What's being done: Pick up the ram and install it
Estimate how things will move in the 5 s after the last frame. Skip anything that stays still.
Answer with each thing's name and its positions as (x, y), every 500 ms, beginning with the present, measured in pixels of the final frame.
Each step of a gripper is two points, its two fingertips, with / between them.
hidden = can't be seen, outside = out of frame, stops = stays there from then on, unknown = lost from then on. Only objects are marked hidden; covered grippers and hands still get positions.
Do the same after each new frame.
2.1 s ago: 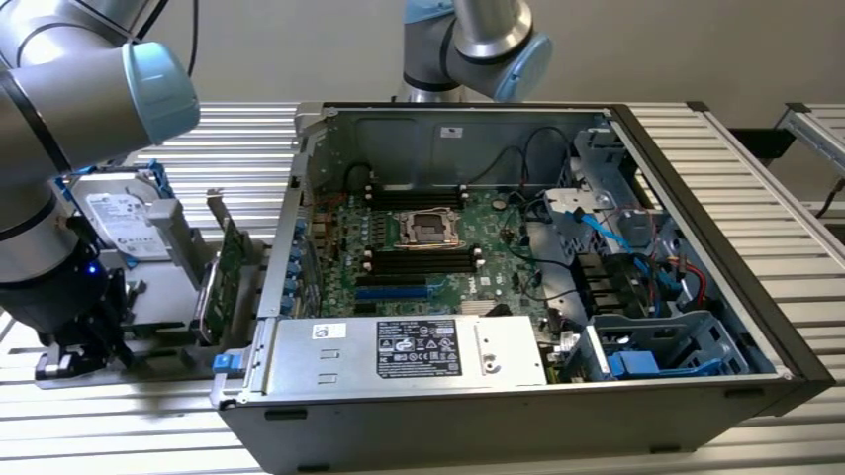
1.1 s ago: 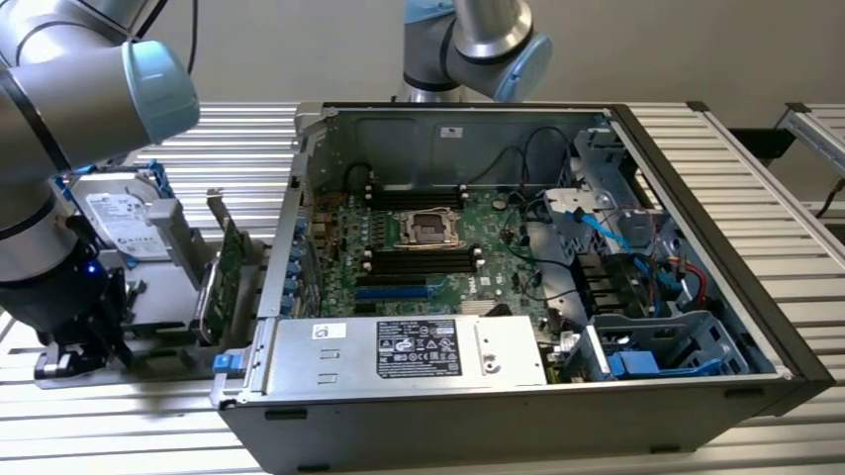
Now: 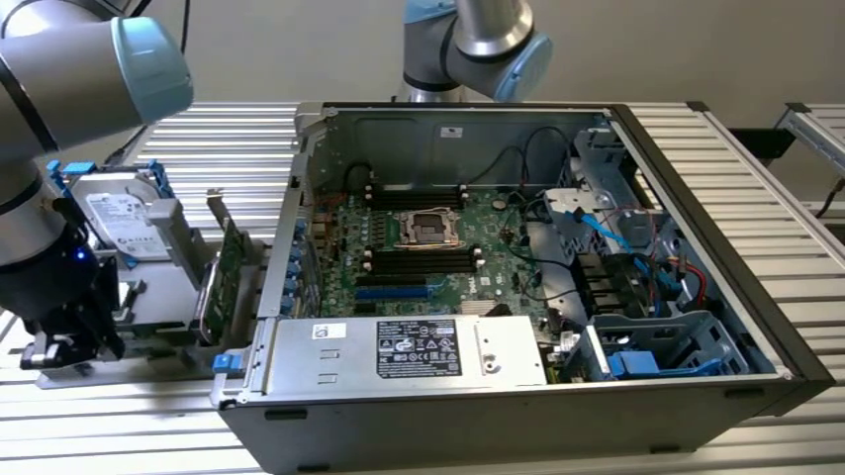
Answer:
green RAM stick: (103, 351) (95, 344) (87, 335) (81, 323) (75, 310) (76, 294) (80, 279) (84, 263) (86, 249) (91, 244) (97, 239)
gripper: (114, 356)/(113, 360) (107, 350)/(106, 353) (100, 342)/(98, 346) (90, 330)/(88, 334) (86, 316)/(84, 319) (87, 300)/(85, 304) (91, 285)/(89, 288) (95, 269)/(93, 272) (99, 256)/(97, 259) (102, 248)/(100, 252) (108, 245)/(106, 249)

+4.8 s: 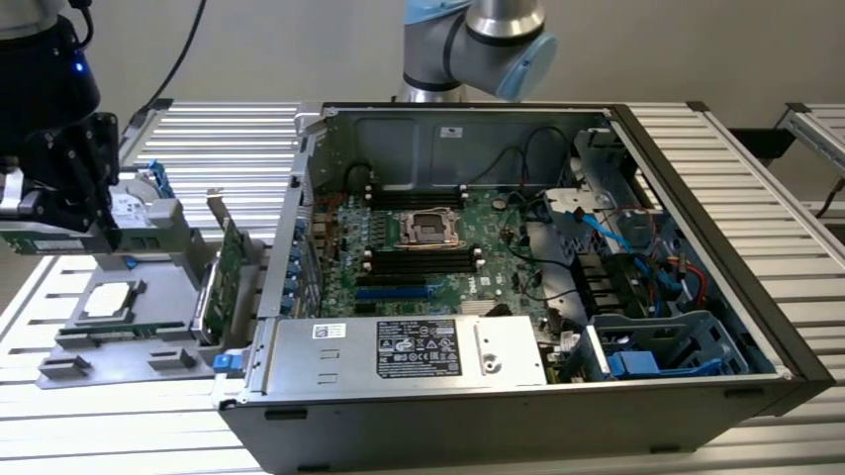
green RAM stick: (94, 241) (101, 235) (110, 228) (125, 218) (140, 208) (155, 198) (170, 189) (199, 183) (230, 179) (259, 176) (286, 173)
gripper: (106, 246)/(103, 250) (111, 242)/(109, 246) (119, 233)/(117, 237) (130, 221)/(129, 224) (139, 212)/(137, 215) (157, 203)/(155, 206) (181, 195)/(180, 198) (209, 189)/(208, 192) (241, 183)/(240, 186) (268, 180)/(267, 183) (295, 178)/(295, 181)

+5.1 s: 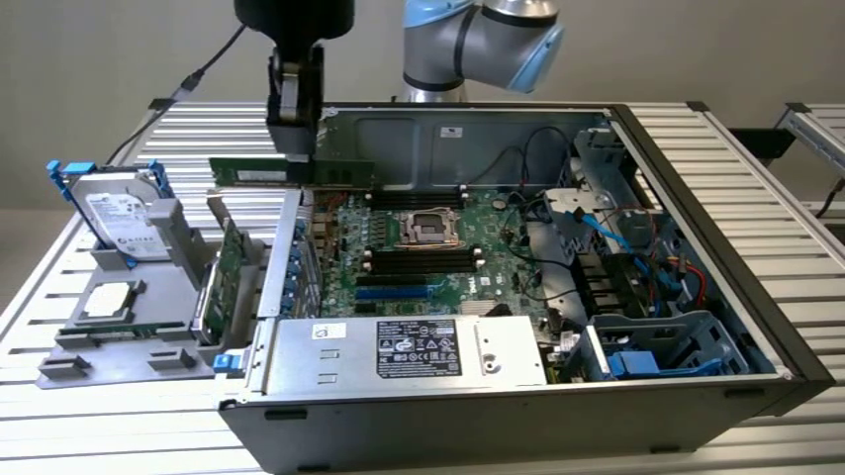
green RAM stick: (292, 173) (320, 171) (346, 170) (372, 170) (393, 170) (404, 171) (412, 170) (416, 167) (420, 164) (424, 160) (428, 156)
gripper: (301, 177)/(300, 180) (328, 176)/(327, 179) (355, 174)/(355, 177) (381, 174)/(381, 177) (404, 174)/(404, 176) (414, 175)/(415, 177) (419, 174)/(419, 177) (423, 171)/(423, 174) (426, 166)/(426, 169) (429, 161)/(429, 164) (433, 158)/(434, 161)

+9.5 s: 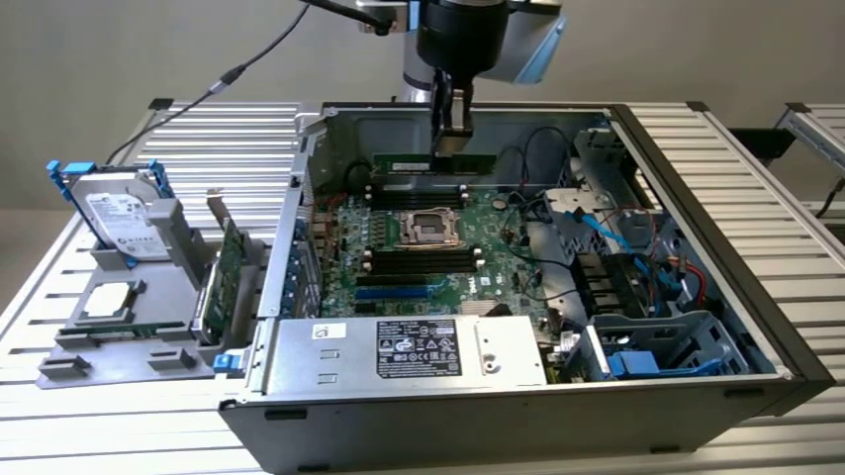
green RAM stick: (434, 164) (431, 172) (427, 180) (423, 189) (421, 197) (422, 203) (426, 209) (428, 214) (427, 220) (427, 225) (426, 231)
gripper: (438, 167)/(438, 169) (437, 174)/(437, 177) (433, 183)/(433, 185) (426, 192)/(427, 194) (426, 199)/(426, 202) (426, 206)/(426, 208) (430, 211)/(430, 214) (432, 217)/(432, 219) (431, 223)/(431, 225) (431, 228)/(431, 230) (431, 233)/(431, 236)

